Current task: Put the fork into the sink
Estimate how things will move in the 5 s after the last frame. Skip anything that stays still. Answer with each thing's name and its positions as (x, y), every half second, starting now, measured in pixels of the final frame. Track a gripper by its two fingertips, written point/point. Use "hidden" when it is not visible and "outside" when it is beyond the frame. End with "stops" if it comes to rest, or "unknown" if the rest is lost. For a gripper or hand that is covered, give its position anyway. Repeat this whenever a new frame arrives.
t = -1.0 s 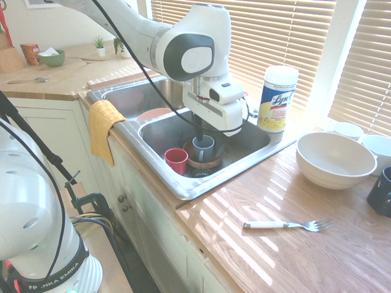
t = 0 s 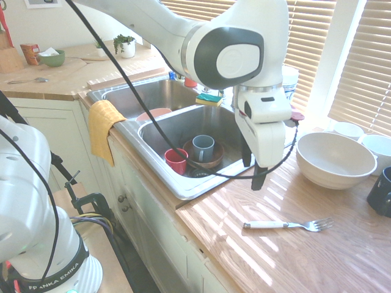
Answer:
white-handled fork: (288, 225) (288, 225) (288, 225) (288, 225) (288, 225) (290, 224) (297, 142) (213, 105) (205, 126) (203, 151) (200, 172)
gripper: (257, 184)/(247, 163) (256, 221)/(250, 194) (264, 235)/(255, 207) (263, 237)/(254, 208) (261, 231)/(256, 214) (262, 226)/(260, 221) (268, 151)/(268, 150) (202, 106)/(202, 106) (202, 153)/(201, 153) (197, 173)/(197, 173) (193, 176)/(193, 176)

